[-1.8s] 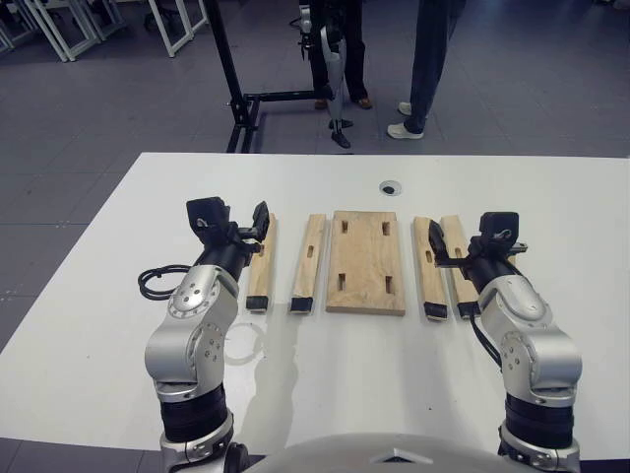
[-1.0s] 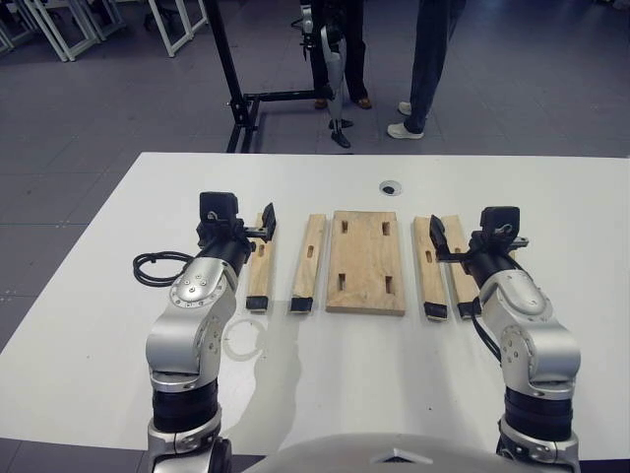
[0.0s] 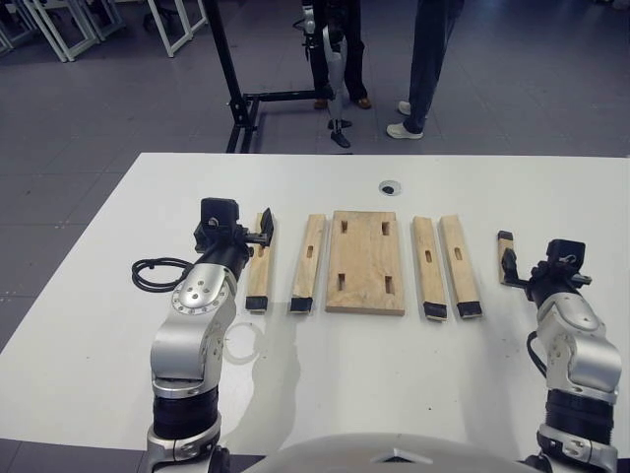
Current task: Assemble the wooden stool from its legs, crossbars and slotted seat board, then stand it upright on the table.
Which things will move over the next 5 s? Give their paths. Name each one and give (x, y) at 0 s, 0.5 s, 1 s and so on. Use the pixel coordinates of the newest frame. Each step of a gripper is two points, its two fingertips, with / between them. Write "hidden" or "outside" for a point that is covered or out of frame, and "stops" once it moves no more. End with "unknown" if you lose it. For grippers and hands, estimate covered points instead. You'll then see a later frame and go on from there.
short wooden crossbar: (506, 258) (506, 258) (506, 258) (504, 257) (512, 246) (414, 166) (350, 135) (328, 159) (326, 171) (326, 176) (330, 176)
left gripper: (210, 207)/(269, 208) (210, 207)/(269, 208) (210, 207)/(269, 208) (210, 207)/(269, 208) (209, 208)/(266, 210) (268, 163)/(290, 157) (299, 154)/(310, 133) (307, 157)/(320, 130) (313, 158)/(328, 131) (314, 154)/(326, 139) (318, 152)/(325, 144)
right gripper: (507, 248)/(561, 249) (497, 262)/(548, 264) (489, 272)/(539, 273) (494, 273)/(525, 273) (508, 264)/(523, 263) (418, 193)/(436, 185) (359, 168)/(379, 157) (337, 187)/(356, 176) (334, 201)/(352, 191) (334, 206)/(352, 196) (333, 209)/(355, 196)

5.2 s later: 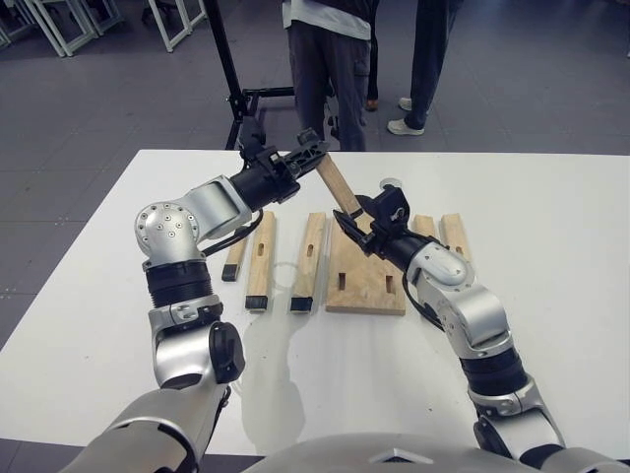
short wooden crossbar: (333, 176) (260, 207) (236, 221) (242, 223) (245, 224) (248, 225) (248, 230) (246, 236) stops
left gripper: (320, 153)/(328, 145) (244, 183)/(255, 182) (221, 197)/(233, 200) (228, 199)/(240, 202) (232, 200)/(243, 203) (235, 201)/(247, 204) (235, 206)/(247, 208) (234, 211)/(246, 214) (230, 210)/(245, 211) (216, 178)/(242, 178) (200, 149)/(240, 146)
right gripper: (333, 210)/(357, 195) (385, 198)/(433, 192) (407, 196)/(465, 194) (407, 198)/(465, 196) (406, 198)/(464, 196) stops

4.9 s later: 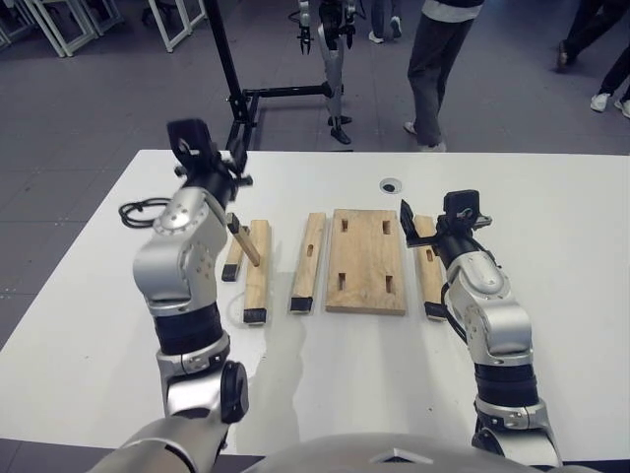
short wooden crossbar: (243, 239) (245, 243) (251, 235) (246, 238) (244, 238) (209, 64) hidden (322, 35) (340, 54) (360, 65) (398, 33)
slotted wooden leg: (258, 272) (259, 272) (258, 267) (259, 269) (256, 270) (264, 104) (325, 44) (390, 82) (412, 88) (427, 96) (450, 82)
left gripper: (200, 142)/(240, 139) (201, 175)/(238, 174) (172, 148)/(246, 148) (236, 305)/(280, 307) (243, 291)/(264, 291) (249, 154)/(270, 152) (293, 102)/(310, 95) (334, 156)/(351, 154) (336, 177)/(352, 181) (324, 205)/(343, 222) (330, 258)/(341, 289)
right gripper: (403, 199)/(460, 198) (403, 199)/(460, 197) (402, 201)/(459, 199) (402, 207)/(460, 205) (402, 205)/(460, 203) (395, 137)/(410, 149) (384, 46)/(367, 79) (368, 60)/(349, 91) (365, 101)/(356, 113) (383, 108)/(375, 118) (415, 77)/(408, 88)

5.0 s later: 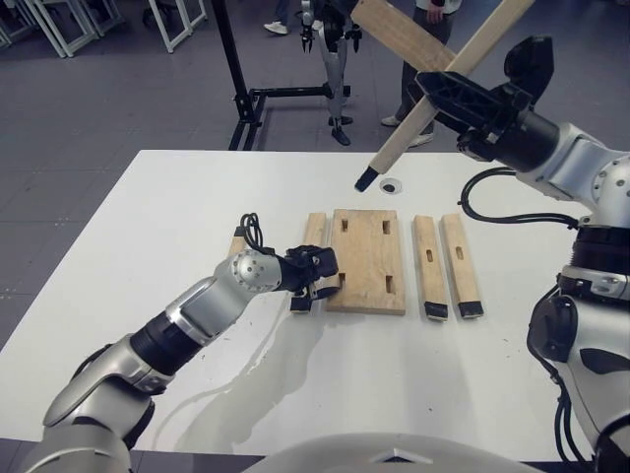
short wooden crossbar: (398, 33) (403, 42) (381, 154) (367, 195) (362, 196) (351, 206) stops
slotted wooden leg: (450, 82) (454, 83) (430, 167) (408, 202) (403, 204) (393, 209) stops
slotted wooden leg: (309, 263) (309, 263) (302, 261) (292, 256) stops
slotted wooden seat board: (365, 262) (362, 266) (343, 293) (328, 285) (329, 282) (328, 290) stops
left gripper: (330, 258)/(341, 289) (332, 261)/(340, 294) (321, 283)/(312, 319) (296, 262)/(286, 294) (300, 260)/(293, 294) (320, 270)/(316, 306) (326, 275)/(323, 312) (326, 255)/(328, 294) (301, 234)/(304, 272) (267, 237)/(273, 275) (258, 261)/(267, 298)
right gripper: (415, 77)/(408, 88) (414, 88)/(412, 94) (397, 182)/(406, 179) (379, 220)/(387, 213) (372, 226)/(385, 213) (363, 234)/(380, 220) (358, 238)/(376, 222) (364, 246)/(384, 222) (379, 256)/(404, 223) (437, 237)/(482, 219) (480, 213)/(545, 209)

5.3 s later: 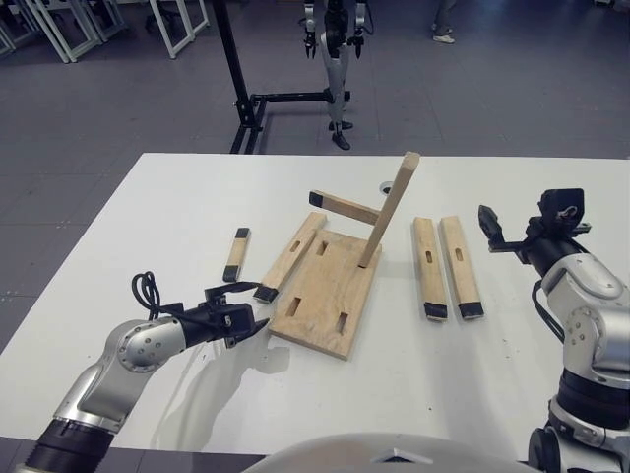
slotted wooden leg: (391, 209) (389, 202) (385, 194) stops
slotted wooden seat board: (328, 295) (341, 294) (360, 294) stops
slotted wooden leg: (461, 266) (461, 266) (461, 266) (463, 267) (506, 162) (559, 30) (315, 61) (252, 128) (253, 136) (253, 139) (231, 125)
left gripper: (262, 284)/(269, 319) (293, 290)/(298, 325) (324, 255)/(333, 292) (329, 226)/(343, 265) (309, 196)/(328, 237) (282, 164)/(307, 205) (294, 134)/(309, 125) (313, 126)/(293, 136) (311, 134)/(299, 142) (304, 136)/(299, 141) (285, 124)/(285, 132)
right gripper: (480, 205)/(546, 202) (475, 224)/(537, 215) (448, 295)/(496, 289) (457, 294)/(490, 290) (497, 203)/(530, 204) (544, 92)/(583, 98) (350, 141)/(380, 121) (322, 208)/(344, 184) (324, 213)/(341, 189) (357, 210)/(372, 188) (388, 288)/(416, 263)

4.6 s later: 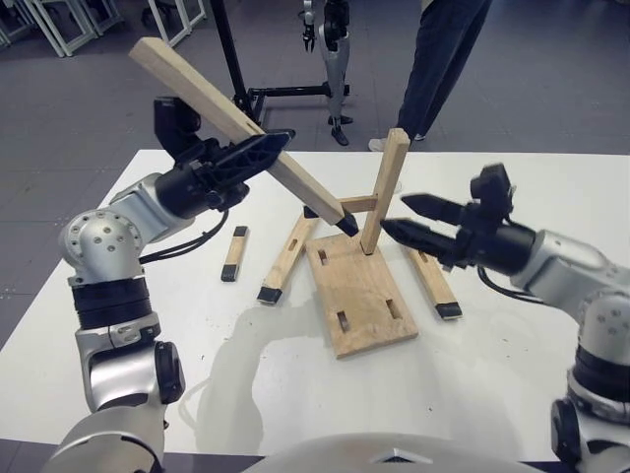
short wooden crossbar: (342, 208) (342, 208) (351, 213) (359, 218) (367, 222) (368, 222) (369, 222) (370, 223) (374, 226) (373, 225) (378, 221)
slotted wooden leg: (385, 192) (385, 192) (393, 196) (400, 198) (405, 197) (407, 197) (408, 197) (409, 197) (412, 198) (411, 197) (418, 195)
slotted wooden seat board: (360, 294) (360, 294) (372, 299) (383, 303) (394, 303) (397, 303) (397, 303) (399, 303) (402, 304) (402, 303) (406, 299)
slotted wooden leg: (243, 136) (228, 122) (214, 138) (226, 168) (278, 220) (293, 227) (299, 222) (305, 221) (307, 225) (301, 219) (307, 223)
left gripper: (295, 132)/(289, 138) (282, 122)/(285, 130) (271, 140)/(275, 152) (276, 170)/(282, 183) (305, 220)/(314, 230) (317, 225)/(326, 236) (323, 219)/(333, 231) (330, 216)/(339, 229) (332, 222)/(341, 235) (327, 217)/(337, 232) (330, 221)/(342, 238)
right gripper: (380, 223)/(401, 198) (390, 305)/(419, 279) (408, 313)/(430, 281) (423, 313)/(439, 278) (431, 304)/(445, 267) (431, 301)/(444, 265) (429, 301)/(441, 264) (427, 300)/(438, 264) stops

